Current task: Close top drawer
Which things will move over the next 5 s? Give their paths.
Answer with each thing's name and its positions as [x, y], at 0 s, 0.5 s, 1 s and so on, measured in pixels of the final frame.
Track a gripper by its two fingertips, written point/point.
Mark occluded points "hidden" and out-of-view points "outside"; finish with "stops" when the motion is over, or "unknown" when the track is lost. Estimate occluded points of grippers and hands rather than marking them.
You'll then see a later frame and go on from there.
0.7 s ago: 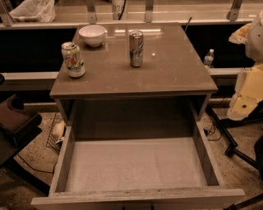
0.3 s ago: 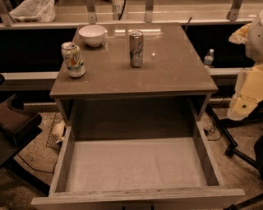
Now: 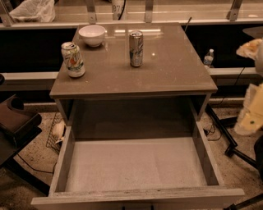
gray wooden drawer: [135, 157] [135, 157] [135, 157] [135, 157] [135, 157] [135, 157] [135, 157] [135, 157] [135, 157] [134, 148] [134, 141]
robot gripper: [237, 52]/[240, 48] outside outside outside outside outside outside outside [183, 205]/[182, 208] [171, 195]/[171, 200] [159, 183]/[159, 188]

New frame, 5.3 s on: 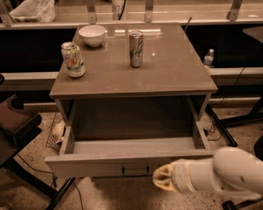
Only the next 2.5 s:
gray wooden drawer: [134, 135] [134, 130] [134, 125] [133, 121] [133, 117] [133, 114]
robot gripper: [154, 174]/[154, 180] [154, 165]/[154, 170] [153, 156]/[153, 161] [153, 148]/[153, 153] [153, 141]/[153, 146] [152, 132]/[153, 136]

